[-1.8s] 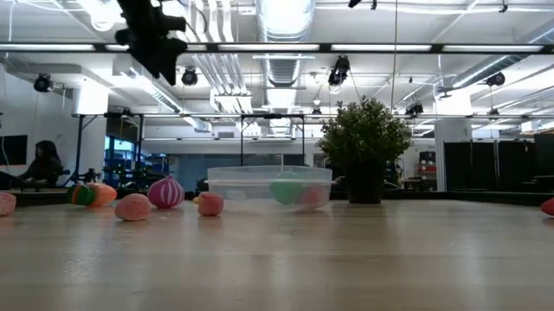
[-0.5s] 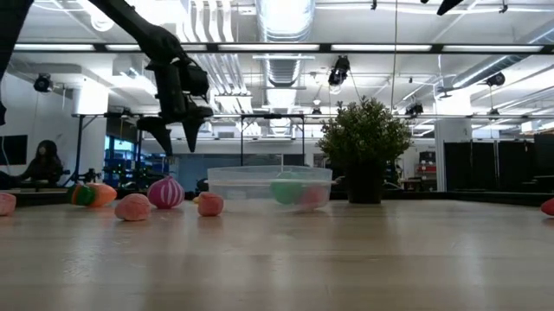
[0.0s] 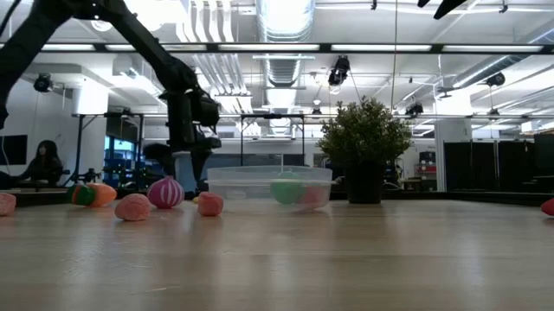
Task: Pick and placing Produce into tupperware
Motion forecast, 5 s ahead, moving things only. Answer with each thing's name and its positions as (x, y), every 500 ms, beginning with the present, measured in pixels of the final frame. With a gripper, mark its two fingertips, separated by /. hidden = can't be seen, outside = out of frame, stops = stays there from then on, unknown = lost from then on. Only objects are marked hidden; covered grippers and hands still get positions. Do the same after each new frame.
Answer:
dark toy berry: (190, 196) (190, 196) (190, 196) (190, 196) (190, 196) (190, 196) (194, 185) (217, 153) (247, 137) (258, 168) (255, 196)
robot's left gripper: (175, 191)/(195, 188) (184, 196)/(198, 193) (185, 198)/(198, 196) (184, 199)/(196, 197) (183, 204)/(196, 202) (186, 206)/(193, 205) (192, 202)/(198, 201) (217, 136)/(218, 134) (256, 115)/(254, 114) (270, 164)/(267, 164) (263, 145)/(263, 147)

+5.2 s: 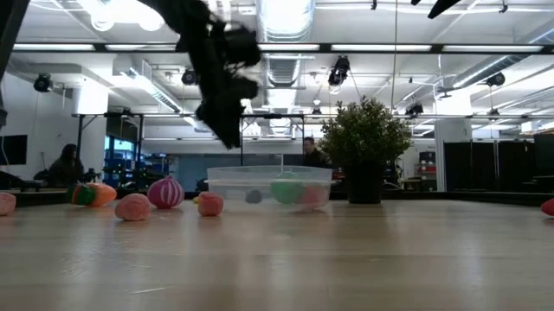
small yellow toy produce: (202, 200) (202, 200) (202, 200) (202, 200) (213, 165) (225, 131) (246, 162) (265, 200) stops
robot's left gripper: (233, 150)/(239, 149) (202, 178)/(211, 177) (208, 198)/(216, 197) (210, 209)/(217, 209) (211, 207)/(211, 207) (226, 151)/(226, 151) (264, 139)/(266, 136) (257, 140)/(266, 132) (166, 153)/(174, 153) (158, 170)/(168, 171) (172, 171)/(186, 170)

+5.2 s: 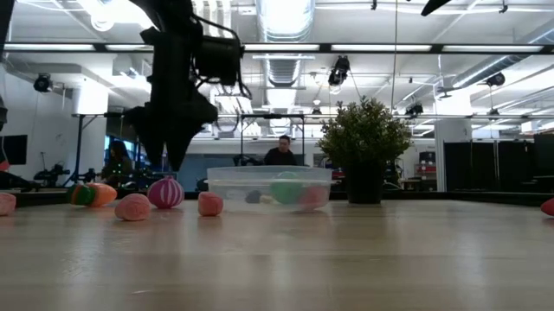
purple striped toy onion: (165, 193) (171, 193) (178, 194) (183, 190) (194, 160) (232, 116) (241, 148) (245, 183) (243, 190) stops
robot's left gripper: (163, 177)/(180, 177) (162, 196)/(180, 196) (172, 205)/(191, 203) (178, 200)/(197, 198) (177, 177)/(194, 171) (228, 117)/(242, 101) (236, 157)/(250, 144) (237, 167)/(255, 152) (146, 149)/(163, 148) (96, 172)/(122, 178) (73, 194)/(105, 195)

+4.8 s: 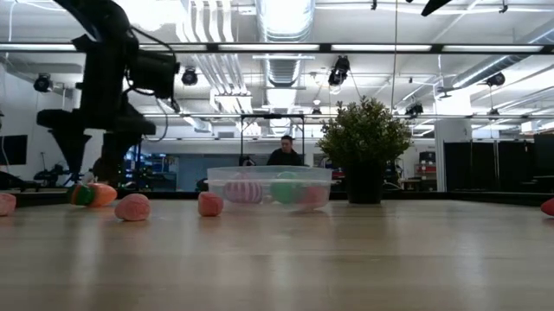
orange toy carrot: (92, 194) (92, 194) (92, 194) (92, 194) (151, 155) (218, 144) (254, 155) (263, 165) (266, 176) (269, 185) (269, 186)
robot's left gripper: (82, 186)/(114, 187) (80, 205)/(112, 205) (83, 216)/(108, 219) (94, 213)/(109, 215) (138, 186)/(152, 182) (220, 153)/(232, 145) (265, 168)/(274, 161) (266, 173)/(272, 168) (272, 170)/(281, 163) (265, 126)/(274, 115) (217, 131)/(234, 120)

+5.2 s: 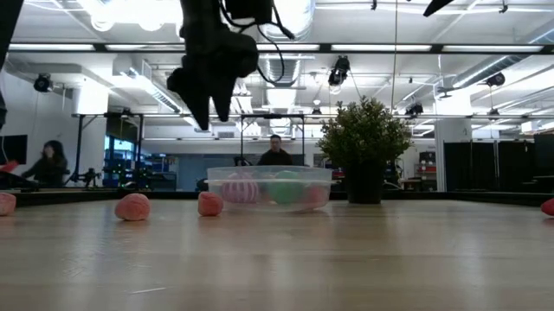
light green round toy produce: hidden hidden hidden hidden hidden hidden hidden hidden hidden (76, 90) (263, 96)
robot's left gripper: (210, 134)/(227, 124) (129, 114)/(148, 97) outside outside outside outside outside outside outside (107, 111)/(77, 98) (275, 97)/(276, 88)

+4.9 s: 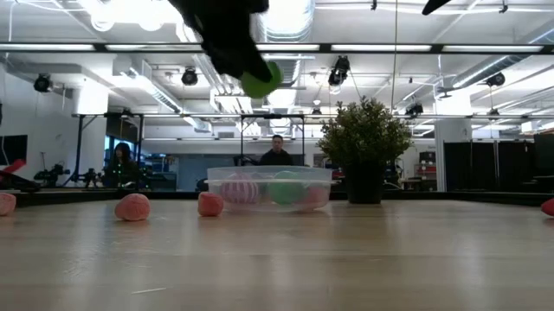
light green round toy produce: (261, 79) (275, 165) (271, 182) (269, 193) stops
small pink toy produce: (3, 204) (3, 204) (3, 204) (3, 204) (3, 204) (3, 204) (3, 204) (32, 189) (130, 128) (216, 131) (241, 162)
robot's left gripper: (264, 85)/(264, 76) (282, 158)/(292, 151) (221, 145)/(221, 138) (84, 150)/(64, 143) (24, 192)/outside (10, 215)/outside (0, 234)/outside (20, 223)/(10, 225) (147, 123)/(144, 115) (227, 138)/(228, 136) (247, 169)/(251, 168)

